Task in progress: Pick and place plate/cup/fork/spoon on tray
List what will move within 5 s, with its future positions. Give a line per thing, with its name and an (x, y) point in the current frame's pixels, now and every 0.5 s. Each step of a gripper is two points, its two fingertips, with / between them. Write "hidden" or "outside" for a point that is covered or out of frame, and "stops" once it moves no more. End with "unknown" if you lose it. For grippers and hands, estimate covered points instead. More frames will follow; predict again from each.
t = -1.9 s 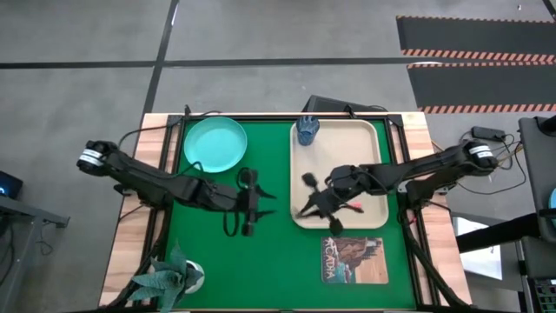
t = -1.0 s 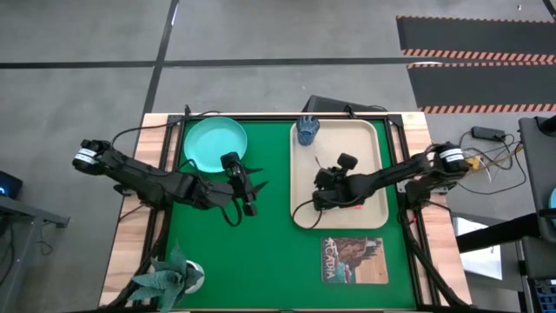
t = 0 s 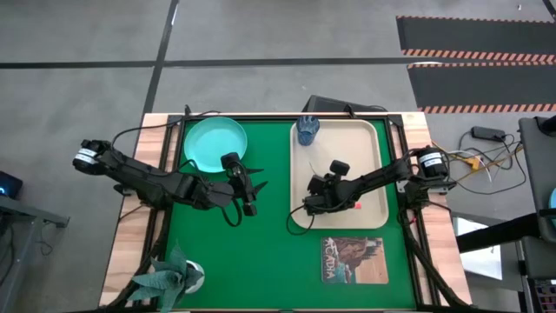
fork with red handle: (329, 179) (330, 180) (331, 181) (331, 181) (331, 181) (331, 181) (332, 181) (337, 181) (335, 188) (334, 193) (334, 194)
robot's right gripper: (325, 176)/(325, 176) (325, 179)/(325, 179) (326, 180)/(327, 175) (328, 184)/(330, 179) (329, 182)/(331, 179) (326, 178)/(328, 174) (325, 178)/(327, 176) (327, 176)/(328, 176) (328, 190)/(328, 189) (328, 193)/(328, 193) (329, 195)/(329, 195)

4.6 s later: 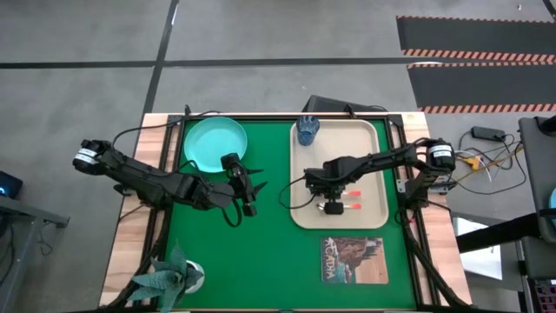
robot's left gripper: (264, 170)/(267, 180) (264, 170)/(267, 180) (264, 170)/(267, 180) (264, 170)/(267, 180) (263, 171)/(267, 181) (263, 172)/(266, 181) (262, 169)/(266, 178) (257, 163)/(262, 171) (244, 163)/(248, 167) (237, 166)/(241, 168) (232, 162)/(238, 168)
robot's right gripper: (328, 193)/(328, 193) (328, 195)/(328, 195) (328, 195)/(328, 194) (327, 195)/(327, 190) (321, 189)/(321, 184) (324, 179)/(324, 177) (327, 180)/(327, 180) stops

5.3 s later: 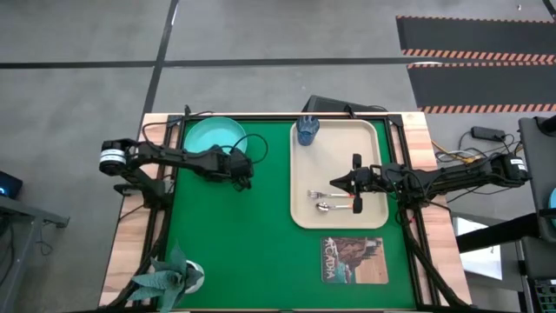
turquoise plate: (215, 144) (215, 144) (215, 144) (215, 144) (216, 143) (218, 146) (226, 144) (240, 147) (256, 161) (262, 172) (266, 176)
robot's left gripper: (232, 162)/(238, 169) (235, 160)/(242, 166) (238, 160)/(244, 166) (236, 163)/(242, 168) (238, 165)/(239, 166) (240, 162)/(240, 163) (243, 167)/(243, 167) (251, 175)/(251, 175) (256, 197)/(256, 197) (256, 205)/(256, 205) (258, 206)/(258, 206)

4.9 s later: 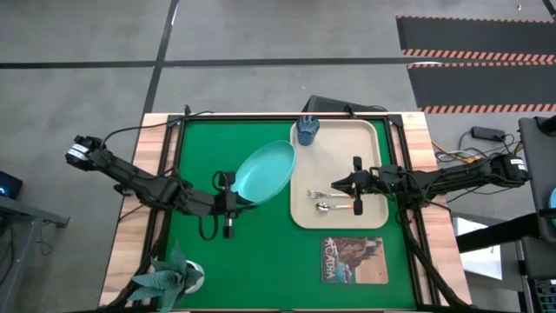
turquoise plate: (263, 173) (272, 186) (278, 194) (277, 195) (276, 196) (276, 197) (278, 196) (282, 194) (298, 186) (330, 171) (347, 159)
robot's left gripper: (258, 205)/(258, 205) (262, 215)/(262, 215) (265, 224)/(265, 224) (265, 225)/(265, 225) (264, 225)/(264, 225) (264, 224)/(264, 224) (265, 220)/(264, 222) (265, 215)/(263, 225) (260, 205)/(259, 215) stops
robot's right gripper: (331, 186)/(331, 185) (327, 187)/(327, 180) (328, 187)/(327, 177) (313, 193)/(310, 181) (305, 204)/(300, 193) (301, 213)/(296, 204) (301, 211)/(301, 210) (303, 209)/(302, 209) (314, 206)/(314, 206) (335, 197)/(335, 196) (343, 186)/(343, 186)

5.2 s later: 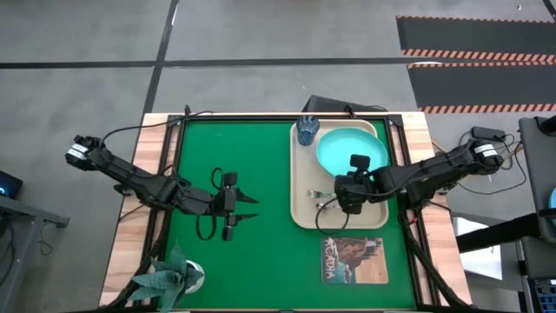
turquoise plate: (352, 154) (349, 158) (347, 160) (345, 162) (343, 162) (341, 162) stops
robot's right gripper: (344, 181)/(344, 181) (342, 182)/(342, 182) (336, 188)/(336, 188) (332, 187)/(332, 186) (331, 185)/(331, 185) (328, 185)/(328, 185) (327, 186)/(327, 186) (326, 186)/(327, 186) (326, 187)/(326, 186) stops

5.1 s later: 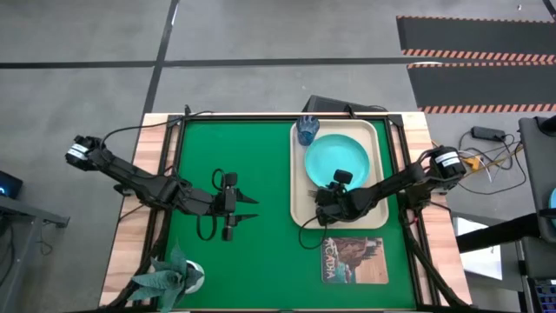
robot's right gripper: (324, 190)/(326, 186) (319, 198)/(320, 194) (303, 198)/(304, 195) (301, 198)/(301, 195) (301, 198)/(302, 195) (301, 198)/(301, 195) (301, 197)/(301, 196) (301, 192)/(301, 192) (294, 176)/(294, 176) (299, 170)/(299, 170) (302, 165)/(302, 165)

